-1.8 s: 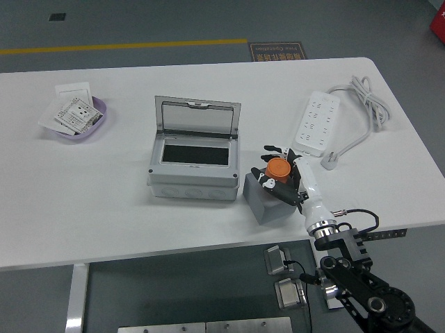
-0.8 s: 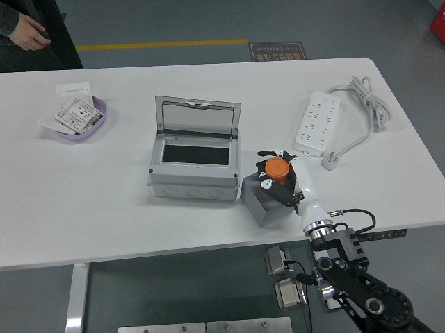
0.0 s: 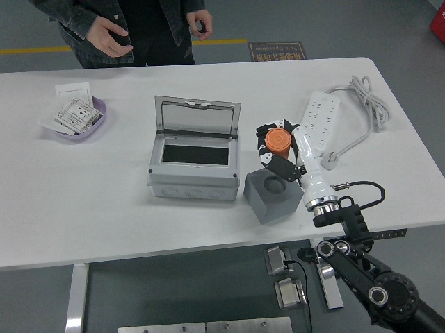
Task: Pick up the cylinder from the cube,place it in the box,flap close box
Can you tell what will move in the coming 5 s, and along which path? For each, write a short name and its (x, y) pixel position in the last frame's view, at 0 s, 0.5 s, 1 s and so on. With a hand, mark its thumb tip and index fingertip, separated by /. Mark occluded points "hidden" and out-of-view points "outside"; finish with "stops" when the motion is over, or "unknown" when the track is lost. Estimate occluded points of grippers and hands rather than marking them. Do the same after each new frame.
orange cylinder: (277, 146) (258, 133) (236, 133) (223, 136) (220, 139) (211, 138) (205, 141) (205, 139) (207, 140) (207, 143) (207, 147)
black and white robot hand: (261, 144)/(257, 130) (240, 134)/(236, 121) (219, 134)/(214, 124) (207, 139)/(202, 129) (205, 144)/(201, 134) (196, 143)/(191, 132) (188, 146)/(183, 135) (189, 144)/(183, 133) (191, 145)/(185, 134) (189, 148)/(184, 138) (185, 148)/(182, 137)
human hand on the left: (127, 33)/(131, 47) (134, 43)/(138, 53) (138, 43)/(143, 51) (136, 44)/(142, 53) (136, 47)/(141, 55) stops
human hand on the right: (197, 35)/(202, 38) (216, 72)/(220, 79) (201, 96)/(205, 109) (202, 103)/(207, 116) (203, 102)/(208, 116) (204, 103)/(208, 116) (204, 103)/(207, 117) (199, 106)/(203, 120) (190, 119)/(198, 125) (186, 127)/(197, 128) (186, 128)/(203, 129)

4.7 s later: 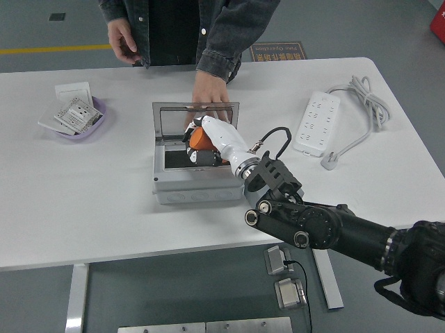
orange cylinder: (207, 144) (206, 148) (206, 153) (207, 157) stops
gray box with transparent hinged lid: (197, 154) (197, 154) (197, 154) (197, 154) (197, 154) (197, 154) (197, 154) (197, 154) (197, 155) (197, 162) (196, 166)
black and white robot hand: (188, 148)/(184, 139) (183, 148)/(181, 136) (176, 150)/(177, 134) (167, 151)/(170, 132) (156, 143)/(159, 124) (155, 118)/(160, 99) (181, 91)/(190, 77) (182, 88)/(197, 77) (187, 101)/(201, 90) (190, 120)/(202, 104) (189, 137)/(200, 118)
human hand on the left: (135, 51)/(140, 57) (135, 50)/(139, 57) (135, 50)/(139, 57) (135, 50)/(139, 57) (134, 51)/(139, 57) (134, 51)/(139, 58) (134, 51)/(139, 58) (134, 51)/(139, 57) (134, 51)/(139, 57) (126, 53)/(123, 58) (117, 33)/(115, 36)
human hand on the right: (186, 128)/(197, 128) (186, 128)/(208, 129) (186, 128)/(215, 130) (186, 128)/(216, 130) (186, 129)/(216, 130) (186, 130)/(216, 130) (186, 130)/(217, 130) (187, 130)/(217, 130) (186, 130)/(217, 130) (186, 129)/(214, 127) (186, 131)/(212, 127)

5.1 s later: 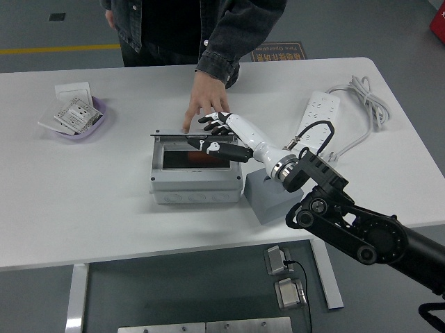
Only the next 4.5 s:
black and white robot hand: (188, 141)/(199, 121) (189, 155)/(200, 132) (215, 145)/(226, 122) (271, 110)/(281, 92) (278, 95)/(274, 86) (209, 105)/(205, 99) (189, 111)/(190, 99) (206, 89)/(212, 74) (283, 58)/(290, 45) (325, 47)/(332, 37)
human hand on the left: (115, 28)/(114, 30) (73, 26)/(69, 29) outside outside outside outside outside outside outside outside
human hand on the right: (186, 132)/(212, 128) (185, 132)/(214, 129) (154, 112)/(177, 110) (33, 35)/(35, 51) outside outside outside outside outside outside

